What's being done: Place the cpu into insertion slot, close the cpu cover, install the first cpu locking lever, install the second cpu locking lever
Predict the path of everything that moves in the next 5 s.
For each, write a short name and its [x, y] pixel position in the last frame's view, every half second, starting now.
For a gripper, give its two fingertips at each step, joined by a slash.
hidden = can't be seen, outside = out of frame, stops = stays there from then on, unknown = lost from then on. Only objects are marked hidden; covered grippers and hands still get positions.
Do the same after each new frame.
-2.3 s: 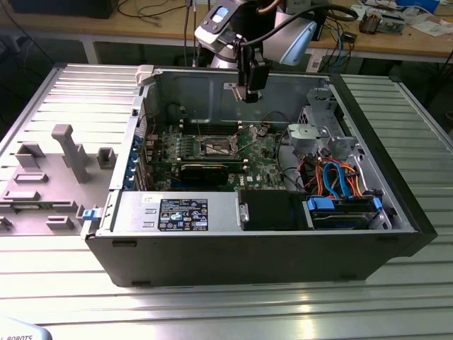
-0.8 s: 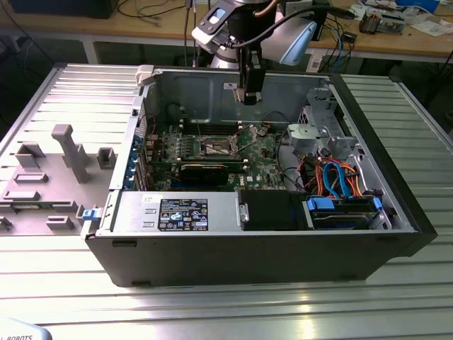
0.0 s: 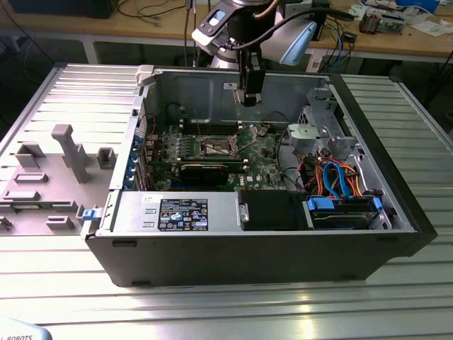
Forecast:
silver CPU chip: [248, 97] [248, 98] [248, 101] [244, 104] [243, 106] [243, 108] [243, 108] [242, 108] [242, 110] [241, 112] [239, 115]
gripper: [248, 105]/[245, 91] [248, 106]/[245, 92] [247, 109]/[244, 95] [243, 112]/[240, 98] [242, 115]/[240, 101] [242, 116]/[240, 102] [241, 116]/[240, 103] [241, 117]/[240, 103] [241, 118]/[239, 104] [239, 120]/[238, 107] [238, 124]/[237, 110]

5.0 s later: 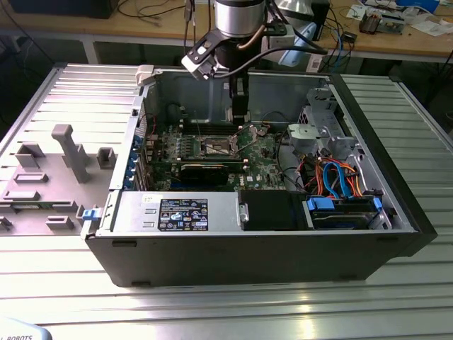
silver CPU chip: [239, 115] [238, 119] [237, 121] [236, 123] [236, 124] [235, 124] [234, 126] stops
gripper: [238, 124]/[237, 110] [237, 127]/[236, 113] [236, 129]/[235, 116] [236, 131]/[235, 117] [235, 131]/[235, 118] [235, 132]/[234, 118] [234, 134]/[233, 120] stops

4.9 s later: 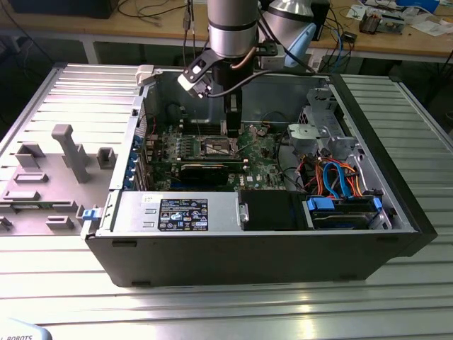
silver CPU chip: [233, 128] [233, 129] [233, 129] [233, 130] [232, 130] [232, 130] [232, 130] [231, 131] [229, 132] [225, 133] [225, 133]
gripper: [232, 136]/[232, 122] [232, 136]/[232, 123] [232, 137]/[232, 123] [232, 137]/[231, 123] [232, 138]/[231, 124] [232, 138]/[231, 124] [232, 138]/[231, 124] [232, 139]/[231, 125] [228, 140]/[227, 126] [226, 141]/[224, 127] [224, 141]/[223, 127]

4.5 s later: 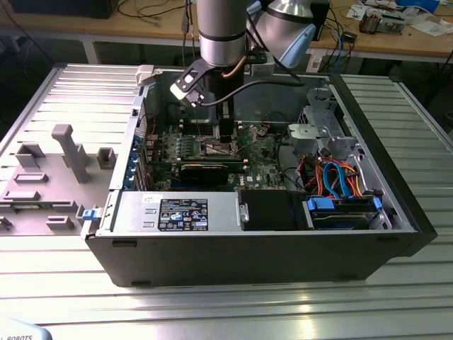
gripper: [226, 141]/[224, 127] [224, 141]/[223, 127] [224, 141]/[223, 127] [224, 141]/[223, 127] [224, 142]/[223, 128] [223, 144]/[221, 130] [222, 145]/[220, 131] [221, 148]/[220, 134] stops

